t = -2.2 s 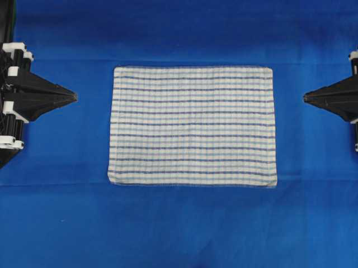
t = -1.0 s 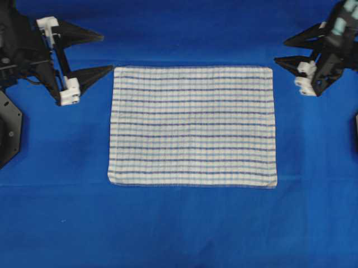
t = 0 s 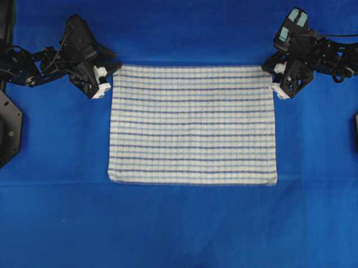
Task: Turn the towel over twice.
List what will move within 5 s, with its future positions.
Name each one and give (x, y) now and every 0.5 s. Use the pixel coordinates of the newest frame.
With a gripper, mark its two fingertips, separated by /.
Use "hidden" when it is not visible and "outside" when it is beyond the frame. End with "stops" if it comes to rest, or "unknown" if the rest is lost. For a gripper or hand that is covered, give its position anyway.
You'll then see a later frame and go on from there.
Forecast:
white towel with blue stripes: (192, 125) (192, 121) (194, 61) (197, 21) (198, 17) (199, 59) (199, 94) (195, 116) (194, 121) stops
robot's left gripper: (115, 55)/(120, 65) (118, 58)/(119, 61) (106, 4)/(108, 8) outside outside (110, 69)/(110, 73) (115, 134)/(115, 138) (111, 173)/(111, 177) (111, 175)/(111, 179) (117, 157)/(113, 190) (112, 109)/(107, 146)
robot's right gripper: (264, 72)/(270, 61) (265, 62)/(270, 54) (284, 10)/(291, 1) outside outside (290, 68)/(296, 59) (284, 135)/(287, 127) (275, 170)/(278, 160) (274, 173)/(276, 164) (266, 182)/(270, 151) (289, 129)/(290, 89)

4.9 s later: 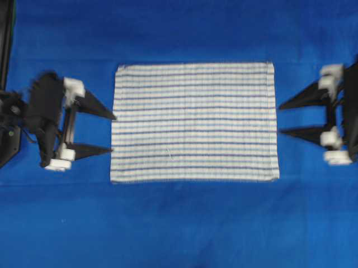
white towel with blue stripes: (195, 122) (195, 122) (195, 122) (195, 122) (195, 122) (195, 122) (195, 122) (194, 119) (194, 87) (194, 31) (192, 13)
robot's left gripper: (117, 119)/(112, 155) (73, 82)/(71, 122) (68, 81)/(66, 121) (81, 70)/(83, 108) (106, 50)/(116, 80) (111, 50)/(124, 75) (114, 59)/(120, 71) (117, 65)/(118, 68) (109, 30)/(110, 33) outside outside
robot's right gripper: (280, 141)/(281, 103) (315, 110)/(319, 71) (315, 109)/(319, 71) (301, 92)/(309, 58) (281, 64)/(297, 39) (263, 71)/(278, 49) (266, 71)/(276, 56) (268, 67)/(273, 59) (275, 32)/(282, 24) outside outside

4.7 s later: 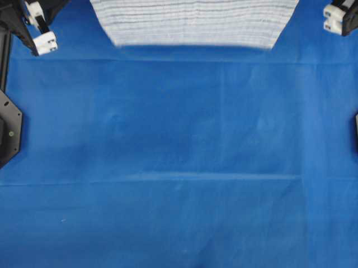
white towel with blue stripes: (194, 7) (191, 18) (191, 65) (193, 92) (193, 111) (192, 116) stops
robot's left gripper: outside outside (103, 89)/(103, 92) (111, 145)/(111, 148) (111, 175)/(110, 178) (115, 178)/(114, 182) (119, 155)/(116, 183) (108, 96)/(105, 131) (68, 45)/(74, 81) (66, 46)/(72, 82) unknown
robot's right gripper: outside outside (280, 86)/(286, 77) (276, 143)/(281, 135) (270, 173)/(275, 164) (268, 174)/(272, 165) (262, 173)/(273, 143) (287, 112)/(299, 73) (321, 70)/(337, 29) (319, 74)/(334, 34) unknown

